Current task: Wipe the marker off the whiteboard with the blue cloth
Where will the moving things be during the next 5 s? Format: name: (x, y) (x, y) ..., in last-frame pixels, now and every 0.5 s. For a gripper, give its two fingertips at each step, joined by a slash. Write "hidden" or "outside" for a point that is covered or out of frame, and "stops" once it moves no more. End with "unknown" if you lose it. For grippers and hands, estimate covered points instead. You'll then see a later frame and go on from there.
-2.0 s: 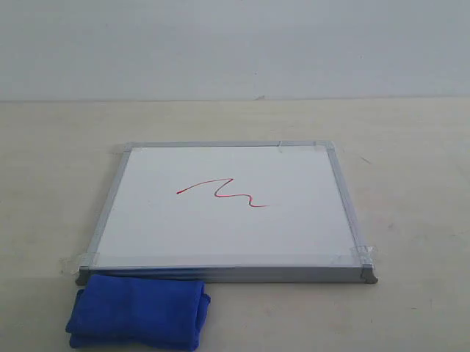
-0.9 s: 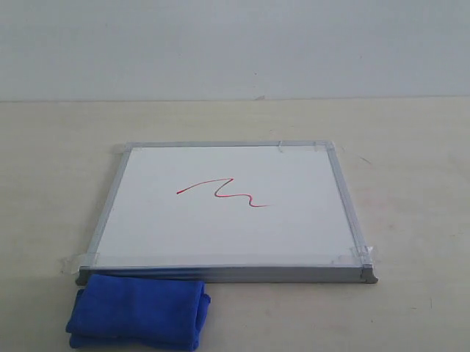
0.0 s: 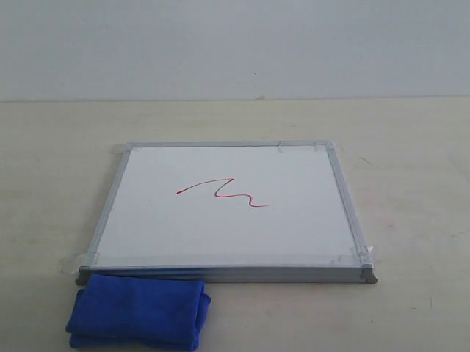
blue cloth: (138, 312) (138, 312) (138, 312) (138, 312) (138, 312) (138, 312) (152, 267) (187, 155) (176, 187) (219, 175) (178, 186)
robot's right gripper: outside (373, 109)/(373, 109) (232, 193)/(232, 193) (133, 260)/(160, 217) (156, 299)/(179, 257) (159, 297)/(174, 271) (145, 231)/(148, 226) (218, 133)/(221, 130) (202, 172)/(205, 170) (269, 156)/(272, 154) (216, 167)/(218, 165)

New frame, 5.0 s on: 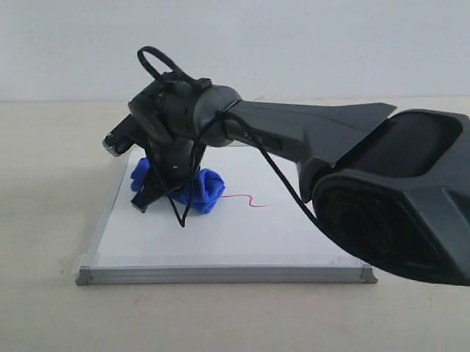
blue cloth: (178, 186) (257, 167) (188, 202) (207, 206) (226, 209) (245, 212) (315, 203) (355, 197) (390, 201) (386, 209) (383, 207)
robot's right gripper: (216, 167)/(218, 165) (281, 163)/(283, 161) (220, 194)/(221, 192) (309, 178)/(311, 177) (281, 199)/(283, 197) (279, 203)/(281, 201) (341, 186)/(344, 185) (374, 180)/(377, 181) (412, 188)/(416, 188) (407, 198)/(411, 198) (378, 194)/(430, 198)

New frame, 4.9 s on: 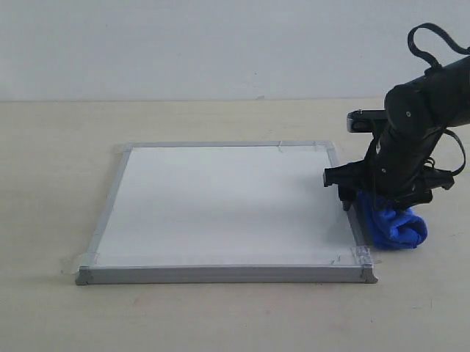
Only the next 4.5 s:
robot's right gripper: (378, 193)/(426, 196) (405, 145)/(461, 147) outside outside outside outside outside outside outside outside

